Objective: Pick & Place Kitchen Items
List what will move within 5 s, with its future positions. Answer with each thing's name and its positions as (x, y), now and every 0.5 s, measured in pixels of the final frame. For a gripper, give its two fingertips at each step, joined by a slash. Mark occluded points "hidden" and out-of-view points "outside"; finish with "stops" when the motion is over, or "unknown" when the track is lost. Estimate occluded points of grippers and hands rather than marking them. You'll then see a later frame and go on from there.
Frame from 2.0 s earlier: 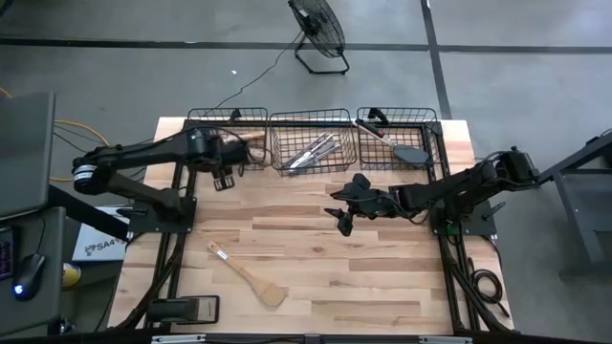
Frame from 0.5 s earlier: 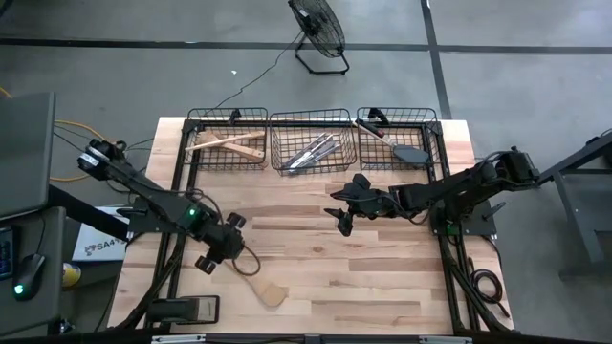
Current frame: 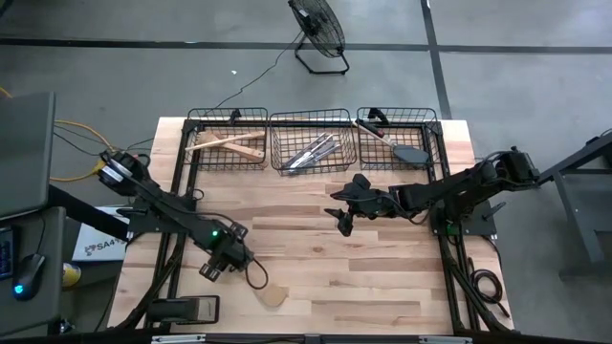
wooden spatula: (248, 274) (247, 276) (246, 276) (245, 277) (247, 275) (250, 272) (258, 267) (253, 218) (255, 172) (249, 139) (234, 131)
robot's left gripper: (233, 252)/(226, 262) (233, 252)/(226, 262) (235, 252)/(227, 262) (234, 247)/(225, 256) (230, 247)/(224, 254) (230, 249)/(227, 253) (238, 247)/(235, 252) (235, 212)/(235, 217) (233, 176)/(236, 181) (220, 152)/(224, 156) (206, 145)/(210, 150)

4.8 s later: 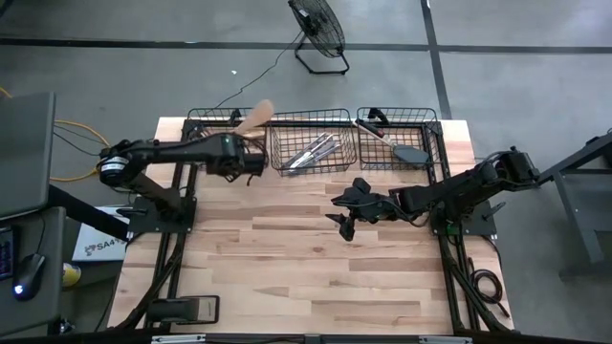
wooden spatula: (237, 129) (230, 134) (230, 137) stops
robot's left gripper: (211, 145)/(215, 149) (202, 146)/(205, 150) (200, 145)/(202, 150) (207, 146)/(209, 151) (203, 142)/(209, 154) (207, 142)/(215, 155) (260, 153)/(266, 167) (277, 179)/(281, 194) (264, 178)/(268, 193) (256, 186)/(260, 200) (253, 187)/(258, 201)
robot's right gripper: (327, 215)/(331, 202) (327, 215)/(331, 202) (327, 215)/(331, 202) (327, 215)/(331, 202) (327, 215)/(332, 202) (326, 215)/(331, 202) (330, 214)/(335, 202) (365, 211)/(363, 200) (376, 207)/(374, 195) (383, 205)/(381, 193) (382, 206)/(381, 193)

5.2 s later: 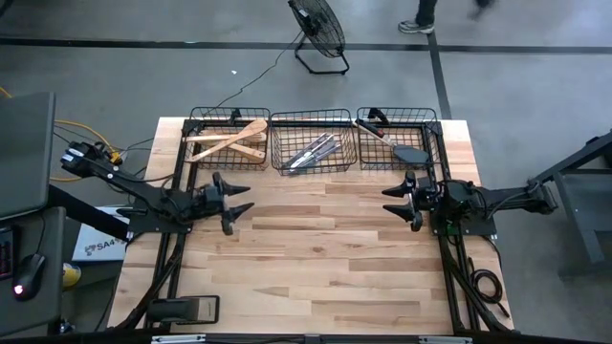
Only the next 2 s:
robot's left gripper: (251, 188)/(255, 202) (245, 196)/(244, 212) (240, 209)/(236, 225) (235, 230)/(227, 245) (235, 228)/(228, 243)

